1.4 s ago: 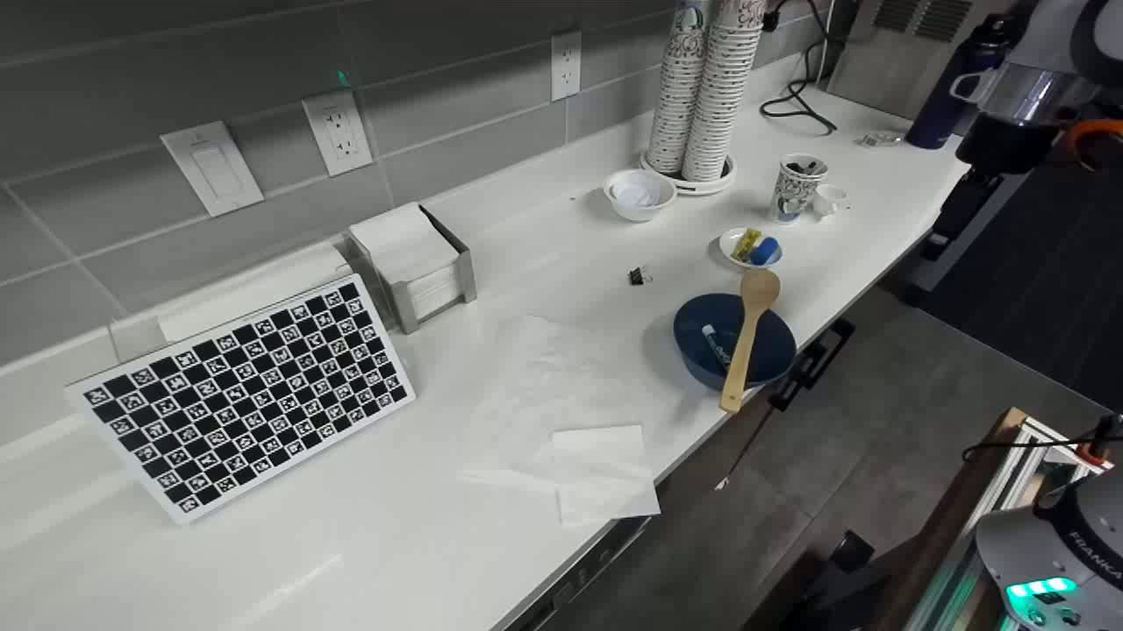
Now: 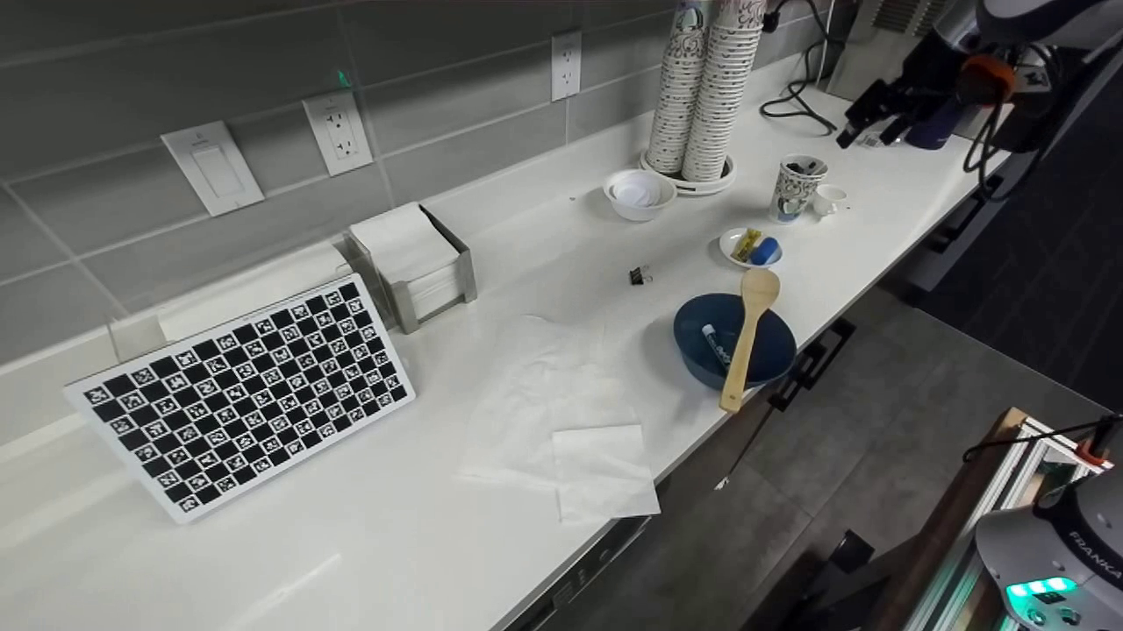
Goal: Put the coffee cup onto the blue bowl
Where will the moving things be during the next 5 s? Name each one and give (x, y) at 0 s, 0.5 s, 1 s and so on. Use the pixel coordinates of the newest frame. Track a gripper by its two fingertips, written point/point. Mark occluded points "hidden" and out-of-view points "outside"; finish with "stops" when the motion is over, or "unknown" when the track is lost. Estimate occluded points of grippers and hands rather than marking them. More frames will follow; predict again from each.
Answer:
patterned paper coffee cup: (797, 188) (797, 188) (797, 188) (797, 188) (797, 188) (791, 177) (785, 166) (773, 179) (739, 220) (690, 271) (670, 299)
gripper: (883, 140)/(843, 144) (875, 137)/(832, 139) (894, 152)/(846, 145) (868, 165)/(822, 156) (853, 175)/(821, 169) (832, 189)/(823, 187) (812, 175)/(809, 174) (809, 161)/(806, 161) (760, 222)/(758, 223) (687, 276)/(686, 277) (688, 277)/(686, 278)

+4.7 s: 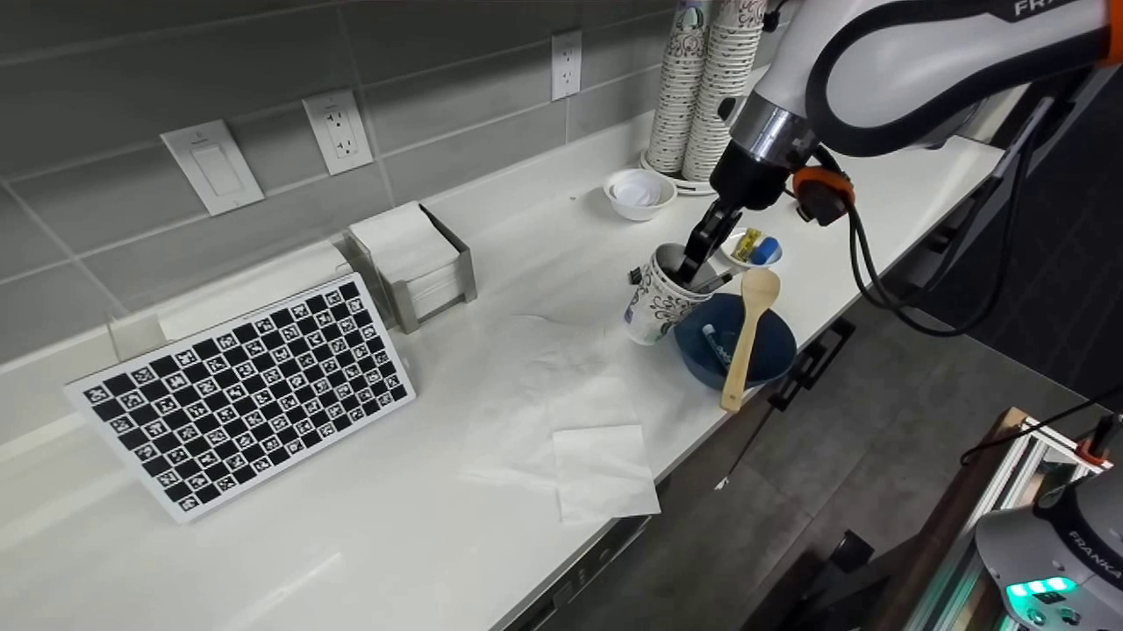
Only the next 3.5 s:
patterned paper coffee cup: (667, 294) (675, 294) (697, 283) (722, 286) (723, 301) (721, 316) (706, 324) (698, 330)
dark blue bowl: (733, 344) (733, 344) (733, 344) (733, 344) (733, 344) (731, 344) (719, 346) (711, 349)
wooden spoon: (749, 335) (749, 335) (749, 335) (749, 335) (749, 335) (746, 335) (733, 337) (726, 340)
gripper: (686, 277)/(684, 278) (697, 286)/(696, 287) (715, 254)/(714, 255) (746, 265)/(745, 266) (745, 279)/(744, 280) (736, 293)/(735, 294) (718, 301)/(717, 303) (712, 307)/(707, 314)

